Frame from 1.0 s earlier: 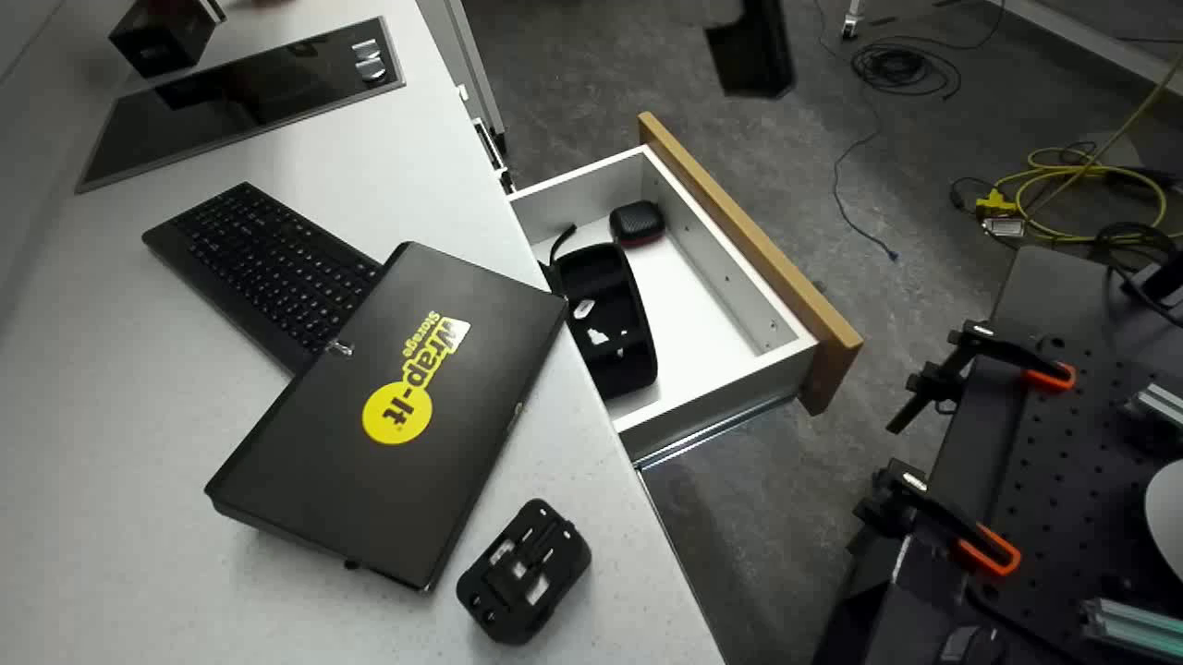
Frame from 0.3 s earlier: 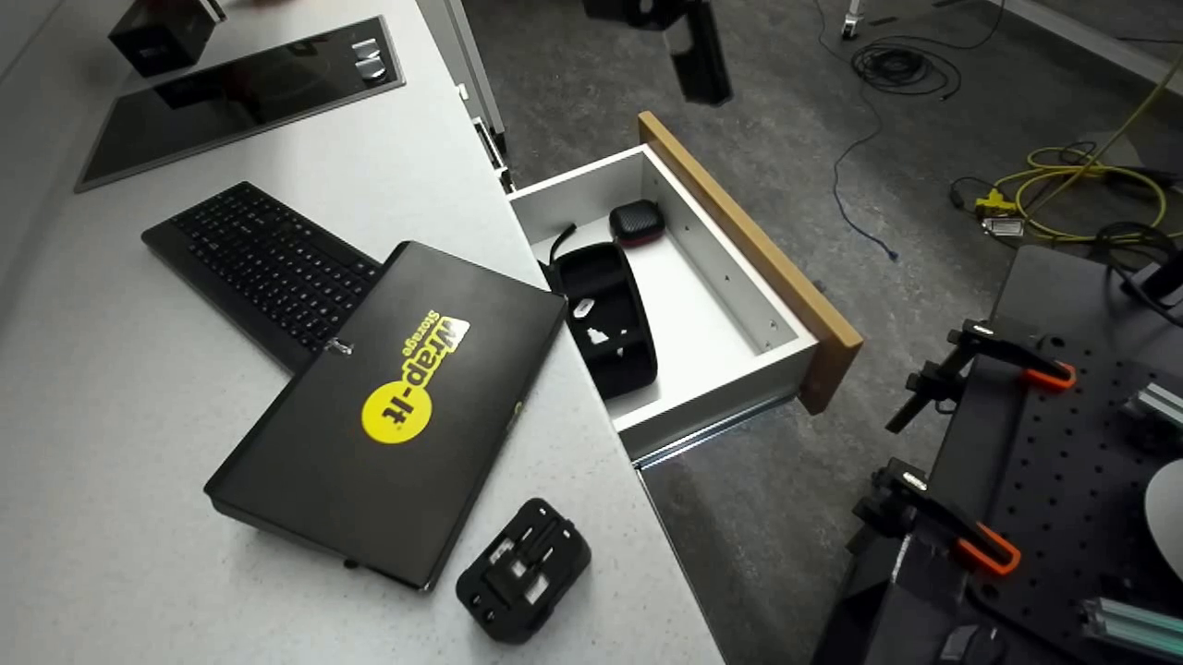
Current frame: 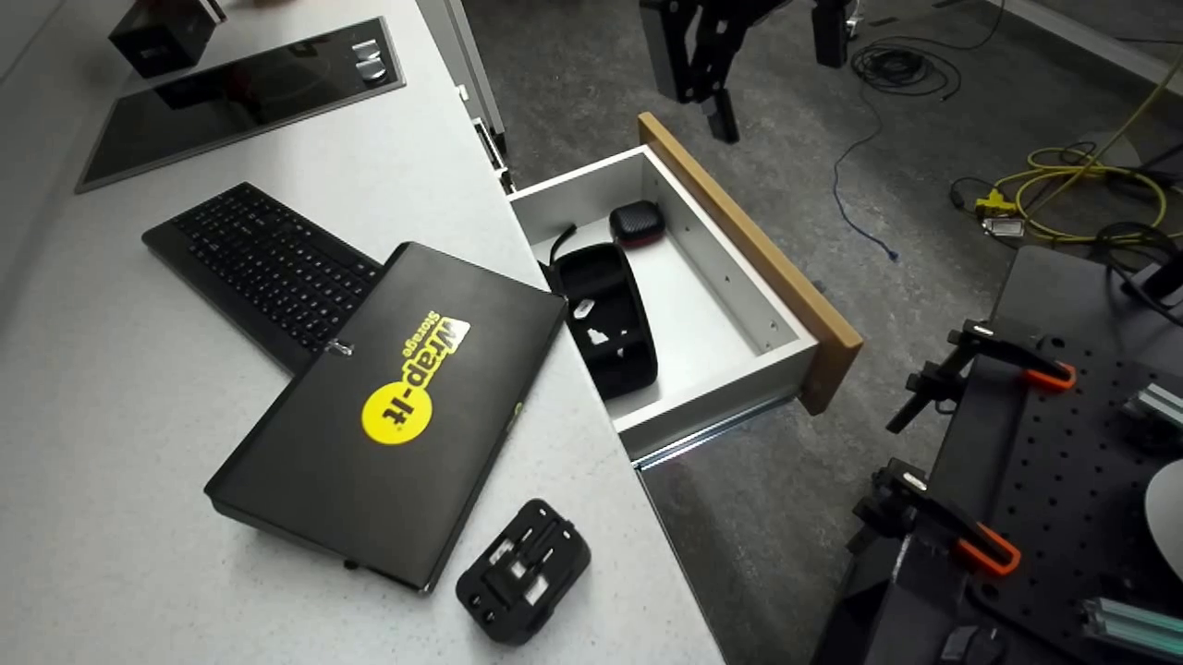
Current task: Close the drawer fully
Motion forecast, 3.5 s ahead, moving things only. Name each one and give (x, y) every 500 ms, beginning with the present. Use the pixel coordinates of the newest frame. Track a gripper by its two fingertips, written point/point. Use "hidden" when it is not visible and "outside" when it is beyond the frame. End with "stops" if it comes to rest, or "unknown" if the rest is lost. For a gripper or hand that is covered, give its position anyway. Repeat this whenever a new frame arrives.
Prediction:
white drawer with wooden front: (673, 286) (673, 286) (673, 286) (664, 290) (655, 293) (627, 304) (562, 329) (539, 339)
black robot gripper: (726, 139)/(832, 63) (761, 151)/(856, 104) (758, 151)/(852, 105) (736, 179)/(819, 143) (715, 207)/(786, 181) (682, 231)/(745, 212) (625, 247)/(689, 227) (604, 260)/(667, 241)

